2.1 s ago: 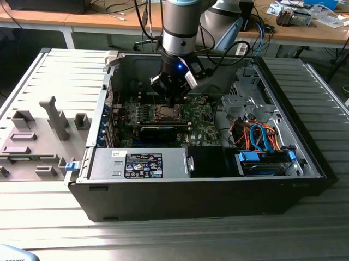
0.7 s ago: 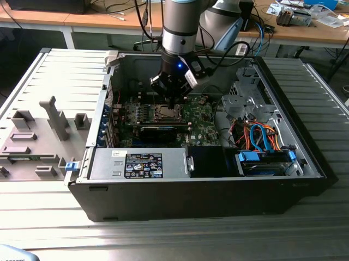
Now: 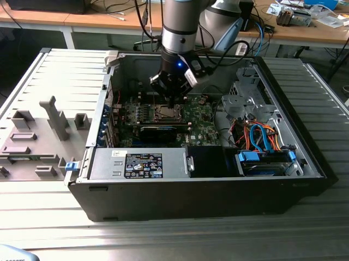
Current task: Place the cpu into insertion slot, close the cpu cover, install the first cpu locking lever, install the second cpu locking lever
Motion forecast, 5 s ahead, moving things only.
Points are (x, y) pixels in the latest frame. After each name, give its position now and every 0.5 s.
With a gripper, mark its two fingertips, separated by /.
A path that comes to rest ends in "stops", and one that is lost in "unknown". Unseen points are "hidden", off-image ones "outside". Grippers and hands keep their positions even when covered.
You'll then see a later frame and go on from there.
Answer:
gripper: (171, 107)/(171, 107) (171, 107)/(171, 107) (170, 107)/(170, 107) (169, 107)/(169, 107) (168, 107)/(168, 107) (167, 107)/(167, 107) (165, 107)/(165, 107) (164, 107)/(163, 107) (161, 107)/(161, 107) (160, 106)/(159, 106) (158, 106)/(158, 106)

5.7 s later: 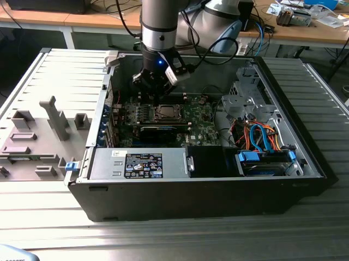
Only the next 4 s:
gripper: (157, 106)/(157, 106) (155, 105)/(155, 105) (154, 104)/(154, 104) (153, 102)/(153, 102) (152, 101)/(152, 101) (151, 99)/(151, 99) (150, 97)/(150, 97) (150, 94)/(150, 94) (150, 91)/(150, 91)

